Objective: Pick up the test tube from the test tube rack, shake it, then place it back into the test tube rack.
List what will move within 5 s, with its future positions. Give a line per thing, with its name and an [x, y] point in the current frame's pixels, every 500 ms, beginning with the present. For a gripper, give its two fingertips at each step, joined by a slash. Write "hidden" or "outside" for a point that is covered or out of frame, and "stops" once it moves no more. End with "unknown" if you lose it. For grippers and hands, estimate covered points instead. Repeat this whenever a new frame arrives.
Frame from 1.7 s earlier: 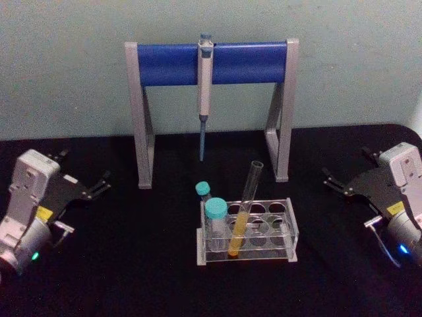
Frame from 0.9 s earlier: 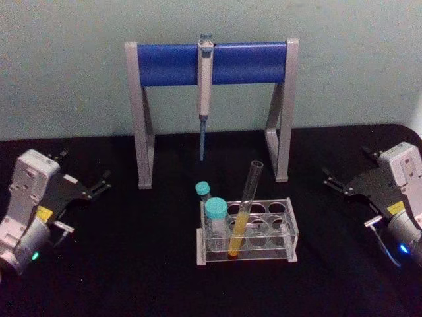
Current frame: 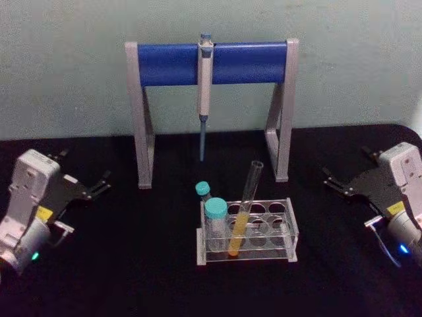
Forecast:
robot's right gripper: [327, 169]/[365, 148] [327, 169]/[365, 148] [326, 172]/[364, 150] [304, 194]/[339, 171] [274, 204]/[304, 182] [252, 198]/[279, 178] [243, 198]/[268, 179] [238, 199]/[264, 179] [237, 199]/[263, 180] [240, 196]/[260, 181] [248, 191]/[255, 186]

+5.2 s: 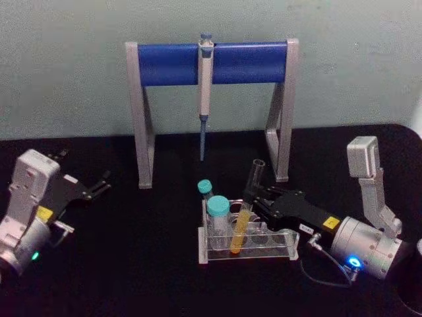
glass test tube with orange liquid: [247, 206] [247, 206] [246, 206] [243, 205] [242, 203] [244, 193] [247, 180] [251, 167] [258, 167] [266, 168] [260, 166]
robot's right gripper: [248, 191]/[255, 186] [248, 191]/[255, 186] [246, 192]/[253, 186] [242, 194]/[249, 188] [239, 195]/[245, 188] [245, 176]/[251, 168] [249, 160]/[256, 152] [250, 156]/[257, 149] [255, 148]/[262, 141] [271, 144]/[278, 137] [255, 163]/[262, 155]

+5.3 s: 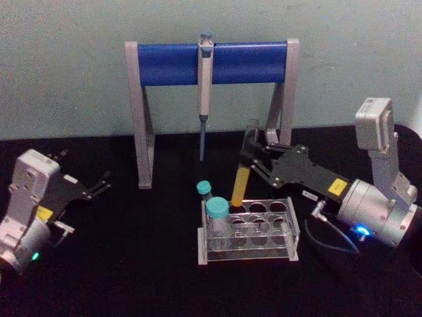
glass test tube with orange liquid: [245, 162] [257, 149] [254, 152] [251, 156] [252, 158] [266, 152] [262, 162] [256, 169] [262, 152] [264, 155] [265, 159]
robot's right gripper: [245, 151]/[252, 143] [257, 138]/[264, 131] [272, 143]/[280, 137] [257, 164]/[264, 157] [252, 144]/[259, 138] [266, 140]/[274, 133] [276, 155]/[284, 148] [251, 153]/[258, 146] [262, 139]/[269, 133] [266, 139]/[273, 133] [267, 146]/[274, 139]

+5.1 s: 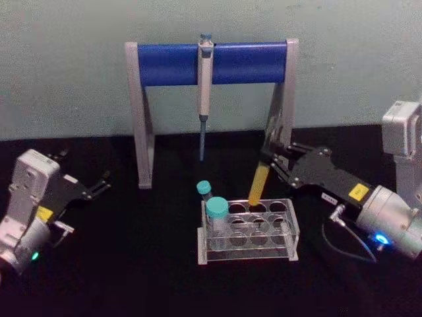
glass test tube with orange liquid: [266, 160] [259, 171] [253, 181] [246, 191] [242, 198] [240, 204] [240, 206] [239, 207] [240, 206] [248, 208] [249, 209]
robot's right gripper: [266, 151]/[273, 144] [257, 172]/[264, 165] [249, 175]/[256, 168] [245, 180]/[252, 173] [241, 188]/[247, 180] [239, 192]/[245, 185] [238, 195]/[244, 188] [238, 195]/[244, 188] [236, 196]/[245, 187] [229, 203]/[250, 180] [228, 205]/[254, 177]

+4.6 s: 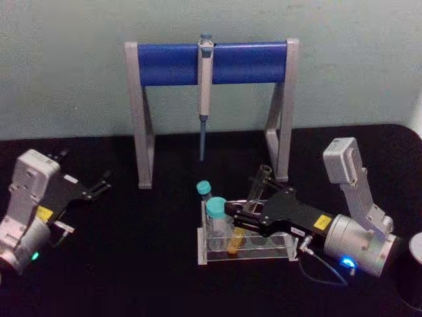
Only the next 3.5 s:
robot's right gripper: [228, 204]/[252, 179] [229, 201]/[256, 173] [271, 143]/[306, 116] [327, 150]/[371, 138] [315, 192]/[354, 181] [312, 196]/[351, 186] stops

